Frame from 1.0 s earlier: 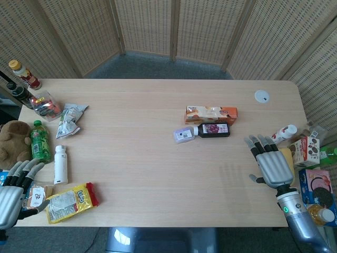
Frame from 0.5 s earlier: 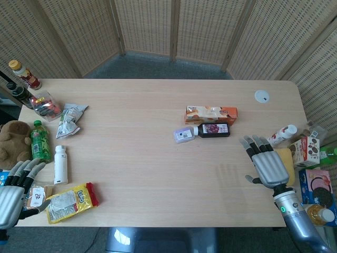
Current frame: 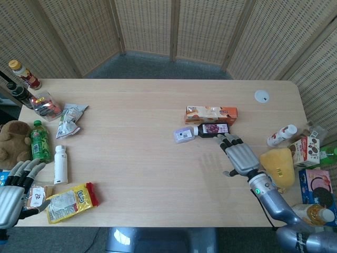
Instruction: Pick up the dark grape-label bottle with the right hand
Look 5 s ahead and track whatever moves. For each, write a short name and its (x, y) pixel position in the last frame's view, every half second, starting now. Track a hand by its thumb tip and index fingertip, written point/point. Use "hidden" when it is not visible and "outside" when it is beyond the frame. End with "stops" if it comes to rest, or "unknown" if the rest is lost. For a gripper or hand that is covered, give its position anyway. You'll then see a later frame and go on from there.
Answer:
dark grape-label bottle: (213, 130) (213, 130) (213, 130) (213, 130) (213, 131) (217, 145) (221, 155) (221, 156) (220, 157) (217, 149) (213, 138)
right robot hand: (223, 172)/(214, 138) (212, 162)/(203, 130) (207, 154)/(200, 124) (209, 151)/(202, 123) (211, 153)/(206, 127) (216, 166)/(209, 138) (220, 168)/(211, 139) (223, 166)/(215, 139) (221, 164)/(216, 146) (216, 158)/(214, 140) (212, 148)/(212, 126)

